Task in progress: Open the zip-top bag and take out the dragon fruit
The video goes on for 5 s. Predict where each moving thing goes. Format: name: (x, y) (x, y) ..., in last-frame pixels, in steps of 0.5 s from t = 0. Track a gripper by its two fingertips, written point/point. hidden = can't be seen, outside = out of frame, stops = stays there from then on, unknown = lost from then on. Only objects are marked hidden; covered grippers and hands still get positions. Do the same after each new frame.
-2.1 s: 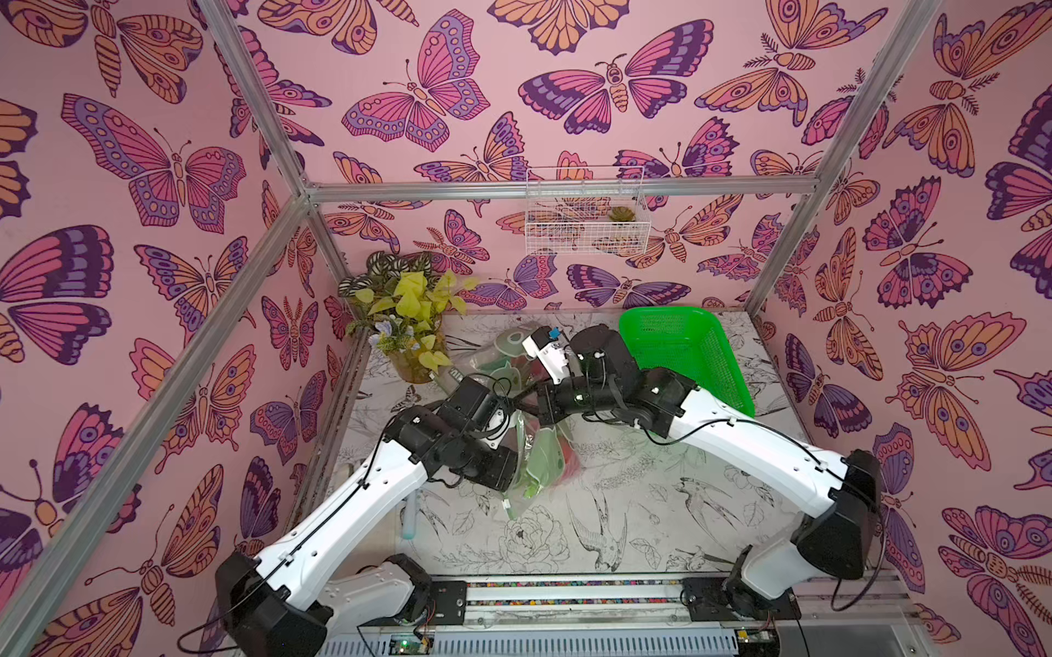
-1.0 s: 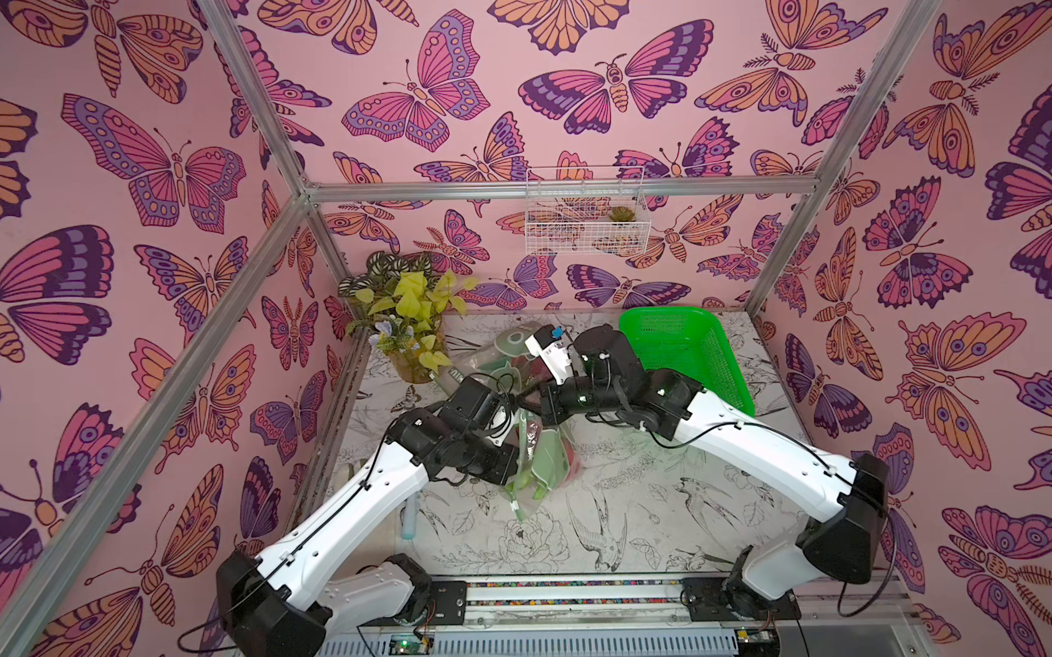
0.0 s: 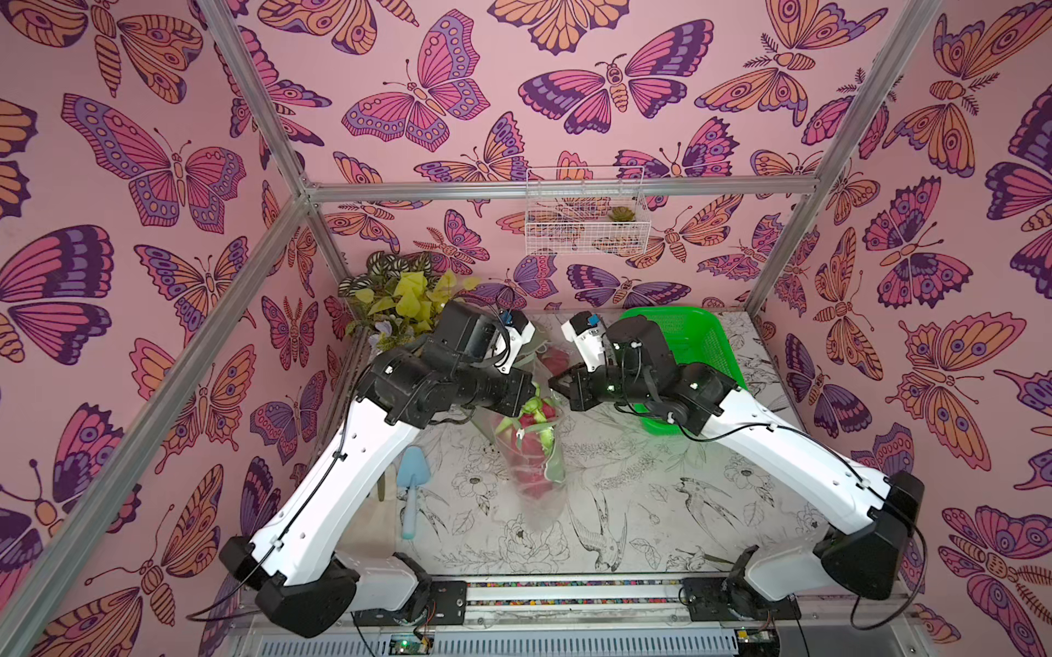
clear zip-top bag with green print: (531, 457) (536, 450) (541, 443) (557, 431) (574, 413) (583, 416) (593, 427) stops
pink dragon fruit: (528, 435) (538, 404) (549, 373) (588, 344) (632, 314) (657, 298) (667, 319) (662, 343) (661, 347) (663, 340) (662, 335)
pink dragon fruit: (534, 471) (536, 466) (537, 460) (551, 453) (565, 440) (568, 442) (574, 450) stops
robot's left gripper: (533, 392)/(534, 392) (550, 366)/(552, 366) (561, 332)/(563, 333) (591, 297)/(592, 297) (633, 280)/(634, 280) (655, 256)/(656, 256) (669, 298)/(670, 299) (670, 317)/(671, 317) (660, 333)/(671, 334) (658, 300)/(677, 304) (631, 297)/(654, 303)
robot's right gripper: (550, 383)/(550, 383) (566, 379)/(567, 379) (579, 376)/(580, 376) (598, 382)/(599, 381) (630, 395)/(630, 395) (640, 402)/(640, 402) (652, 411)/(653, 411) (659, 424)/(660, 424) (660, 428)/(661, 428) (660, 428)/(661, 428) (656, 415)/(656, 415)

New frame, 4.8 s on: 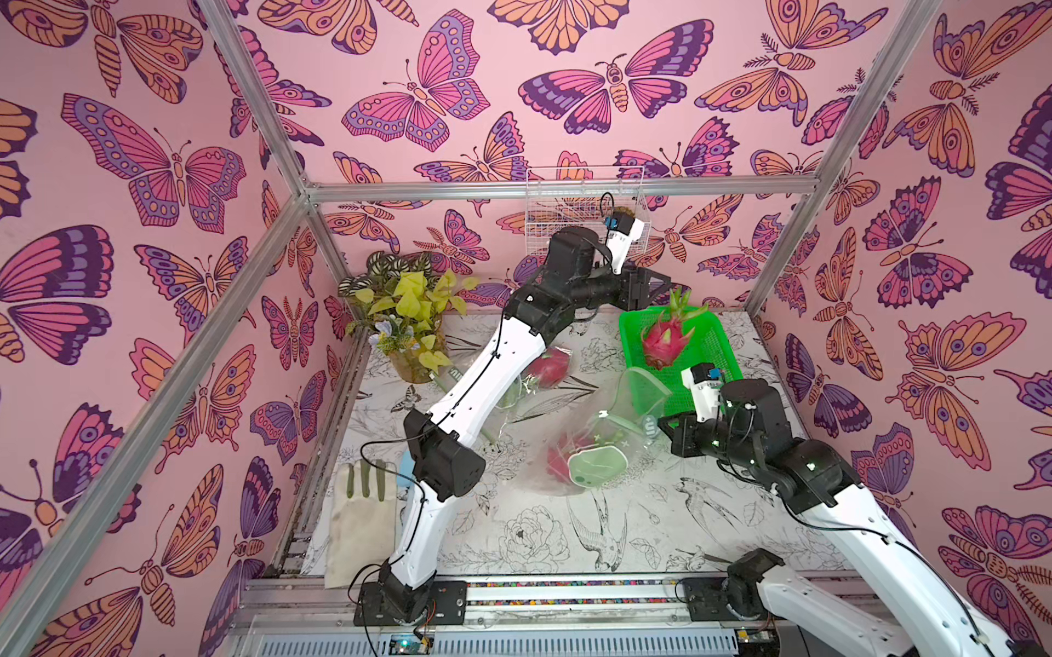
clear zip-top bag with green print: (598, 435) (588, 434) (580, 441) (573, 439) (569, 414) (547, 420) (557, 430) (554, 435) (551, 437) (552, 448) (552, 452)
pink dragon fruit: (575, 453) (573, 452) (574, 450) (572, 443) (569, 424) (546, 432) (551, 437) stops
robot's left gripper: (651, 276)/(672, 283) (591, 323)/(621, 332) (564, 366)/(596, 376) (560, 387)/(575, 391) (545, 377)/(546, 377) (535, 380)/(535, 380) (563, 385)/(564, 385) (577, 381)/(578, 381) stops
robot's right gripper: (659, 422)/(660, 422) (645, 404)/(645, 404) (625, 392)/(625, 392) (613, 385)/(613, 385) (597, 358)/(597, 358) (591, 364)/(591, 364) (613, 380)/(622, 377) (600, 381)/(608, 378) (575, 386)/(581, 385) (569, 405)/(582, 401) (569, 417)/(582, 411)

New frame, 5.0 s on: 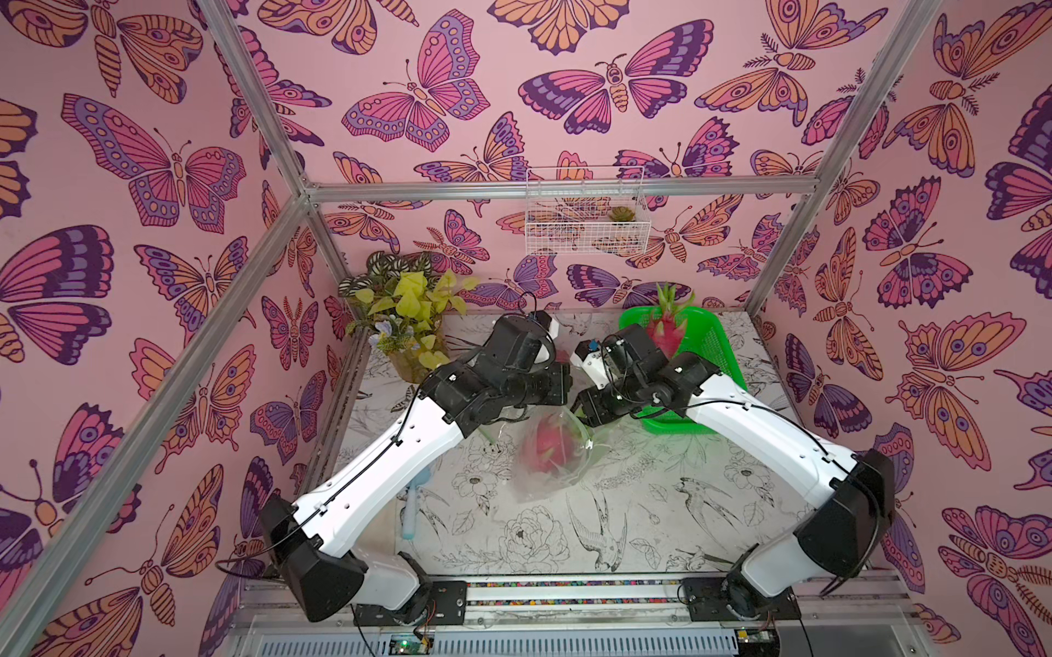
clear zip-top bag with green print: (552, 452) (555, 450) (553, 450) (552, 450) (570, 450) (570, 450) (569, 450) (591, 456) (613, 450) (600, 443) (595, 432)
pink dragon fruit: (552, 442) (552, 445) (552, 446) (552, 447) (566, 444) (569, 436) (575, 424) (591, 404) (598, 393) stops
robot's right gripper: (569, 417)/(582, 411) (570, 423)/(580, 419) (574, 435)/(579, 433) (575, 430)/(576, 430) (575, 410)/(575, 409) (575, 401)/(576, 401) (578, 388)/(578, 388) (593, 361)/(593, 360) (597, 346)/(598, 346) stops

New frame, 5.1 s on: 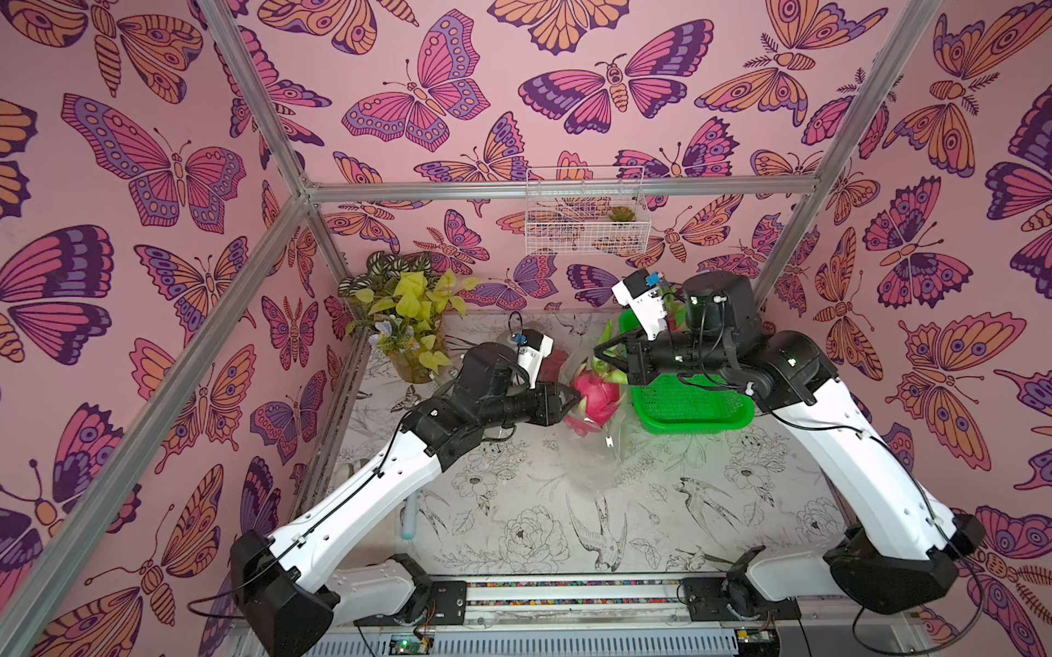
clear zip-top bag with green print: (593, 430) (604, 414) (614, 397) (605, 410) (569, 449) (583, 429) (578, 439) (573, 449) (576, 458) (612, 463) (624, 445)
pink dragon fruit: (595, 393) (596, 378) (598, 364) (591, 372) (581, 395) (585, 392) (581, 397) (578, 403) (578, 404) (590, 384) (595, 377)
robot's left gripper: (569, 395)/(580, 397) (572, 398)/(573, 398) (567, 391)/(568, 391) (550, 382)/(567, 382) (554, 374)/(574, 378) (549, 369)/(570, 372) (532, 368)/(556, 371) (546, 377)/(564, 378) (552, 373)/(557, 374) (565, 378)/(566, 378) (565, 376)/(565, 376)
robot's right gripper: (595, 351)/(596, 351) (598, 342)/(599, 342) (599, 324)/(600, 324) (592, 336)/(592, 336) (591, 346)/(592, 346) (591, 349)/(591, 349) (591, 353)/(591, 353) (589, 358)/(589, 358) (586, 365)/(586, 365) (579, 346)/(579, 346) (594, 307)/(594, 307)

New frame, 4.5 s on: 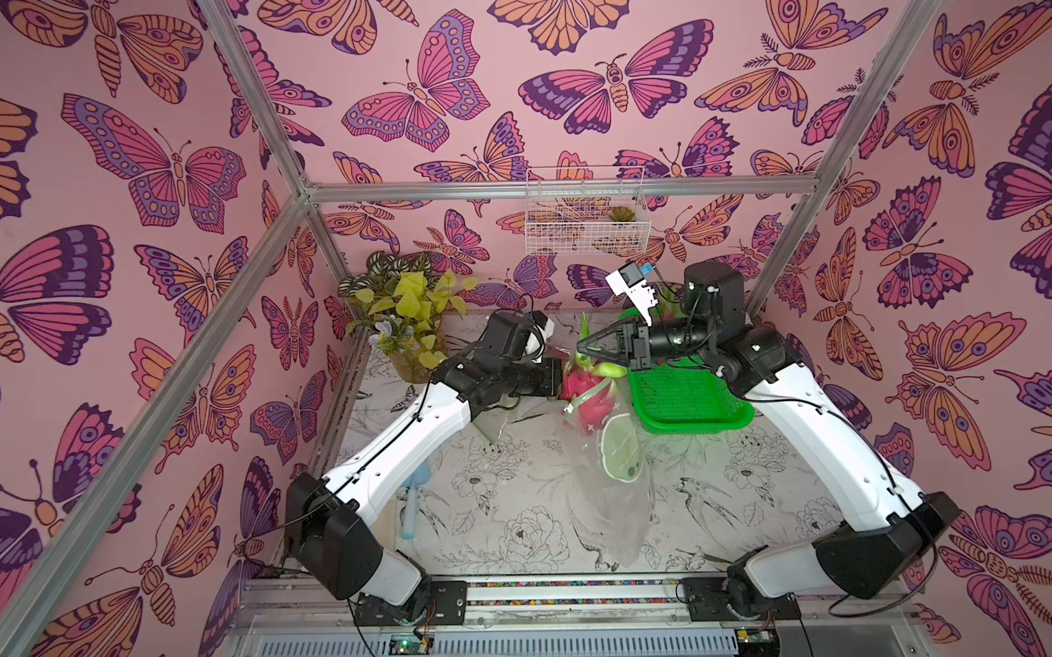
clear zip-top bag with green print: (612, 463) (624, 445) (637, 428) (640, 417) (592, 419) (596, 426) (599, 419) (598, 407) (593, 394) stops
pink dragon fruit: (590, 384) (595, 377) (599, 369) (599, 361) (584, 349) (584, 356) (586, 347) (592, 343) (599, 337) (602, 330) (603, 325)
robot's left gripper: (565, 378)/(566, 378) (565, 376)/(565, 376) (570, 381)/(571, 381) (548, 370)/(569, 374) (549, 381)/(580, 389) (541, 372)/(567, 378) (574, 391)/(575, 392) (583, 401)/(584, 401) (583, 405)/(584, 405) (576, 401)/(576, 402) (576, 394)/(577, 395)
robot's right gripper: (579, 346)/(579, 346) (594, 307)/(594, 307) (596, 295)/(596, 295) (597, 305)/(597, 305) (593, 315)/(593, 315) (590, 312)/(591, 312) (590, 301)/(591, 301) (595, 286)/(595, 286) (603, 264)/(603, 264) (629, 241)/(630, 242) (651, 233)/(651, 233)

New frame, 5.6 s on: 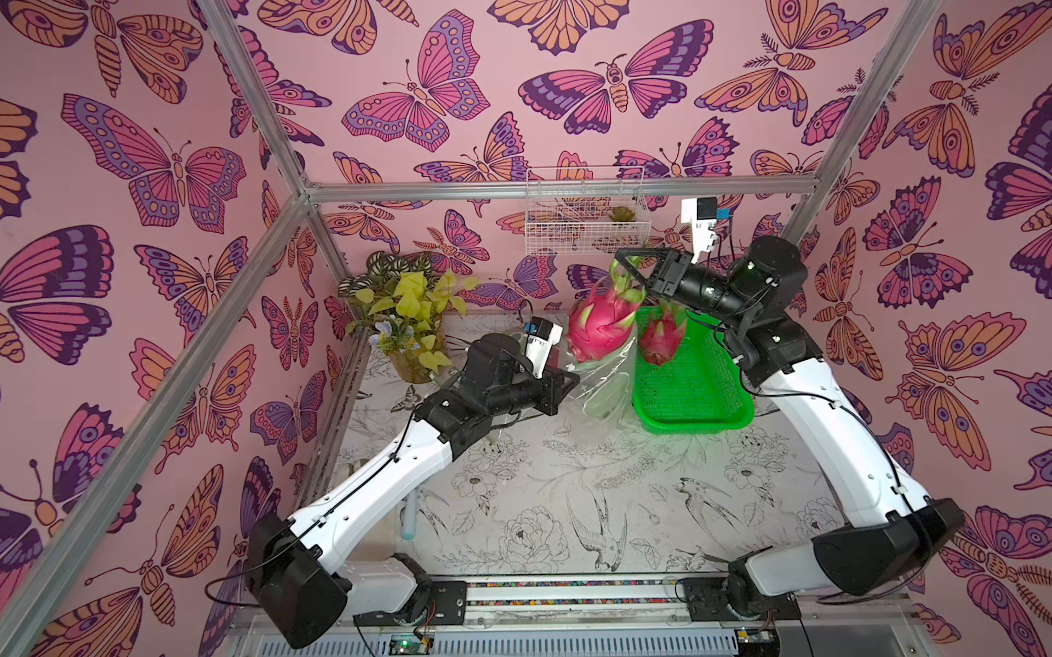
clear zip-top bag with green print: (597, 386) (593, 391) (588, 397) (586, 416) (585, 429) (584, 430) (582, 428) (578, 427) (563, 445) (544, 483) (544, 501)
pink dragon fruit: (603, 319) (606, 311) (609, 304) (641, 316) (689, 348) (704, 361) (700, 359) stops
robot's left gripper: (578, 378)/(579, 378) (576, 377)/(577, 378) (568, 380)/(568, 380) (564, 382)/(564, 382) (559, 392)/(560, 392) (557, 392)/(557, 393) (555, 394)/(556, 394) (546, 390)/(546, 390) (523, 387)/(524, 387) (465, 442)/(479, 439) (450, 445)/(477, 437)
robot's right gripper: (618, 252)/(618, 252) (604, 245)/(604, 245) (627, 210)/(627, 210) (672, 251)/(672, 251) (708, 309)/(709, 309) (710, 325)/(711, 325) (711, 322)/(712, 322) (702, 308)/(720, 309) (694, 289)/(710, 292) (604, 346)/(614, 346) (555, 417)/(563, 416)

